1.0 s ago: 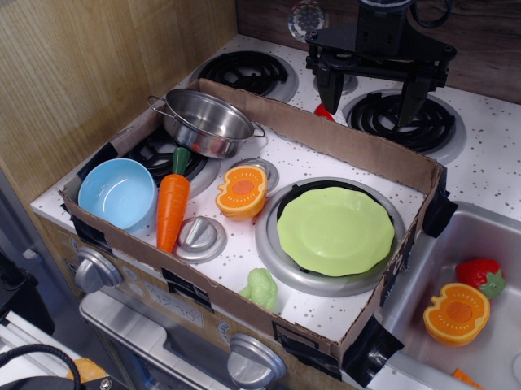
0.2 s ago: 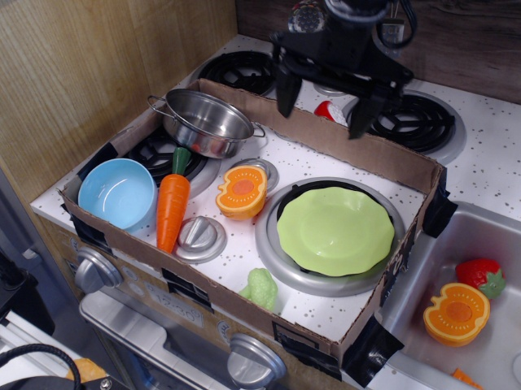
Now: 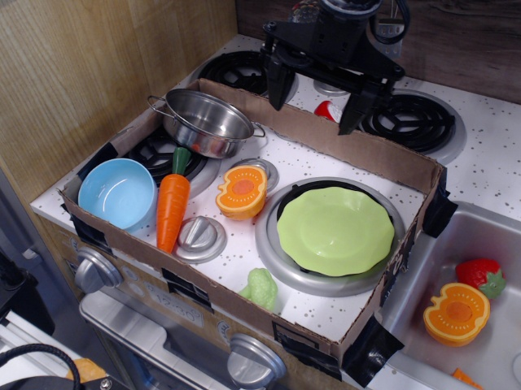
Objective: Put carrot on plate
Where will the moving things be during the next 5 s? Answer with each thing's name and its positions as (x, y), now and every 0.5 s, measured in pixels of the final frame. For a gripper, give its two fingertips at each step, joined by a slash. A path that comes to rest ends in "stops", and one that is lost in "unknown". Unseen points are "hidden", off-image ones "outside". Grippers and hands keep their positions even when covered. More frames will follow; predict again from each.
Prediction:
orange toy carrot: (173, 201) (173, 201) (173, 201) (173, 201) (173, 201) (173, 201) (174, 201) (174, 201) (174, 201) (162, 178) (173, 130)
black robot gripper: (276, 109)/(344, 134) (231, 107)/(296, 132) (190, 126)/(255, 145) (173, 148)/(235, 165) (164, 158)/(223, 171) (162, 158)/(219, 173) (160, 159)/(216, 174) (154, 161)/(208, 175) (159, 168)/(206, 180) (159, 144)/(189, 151) (172, 95)/(194, 99)

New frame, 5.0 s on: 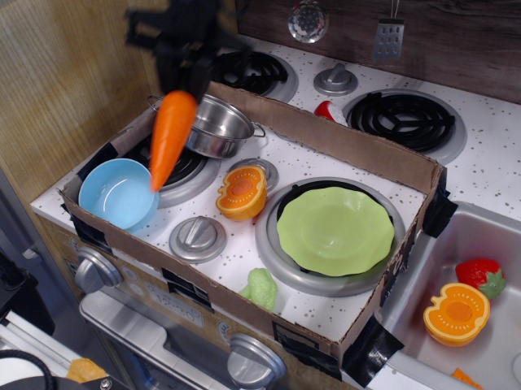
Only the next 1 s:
orange toy carrot: (173, 130) (305, 165) (387, 215)
black robot gripper: (172, 95)/(194, 99) (290, 128)/(317, 130) (368, 177)/(397, 179)

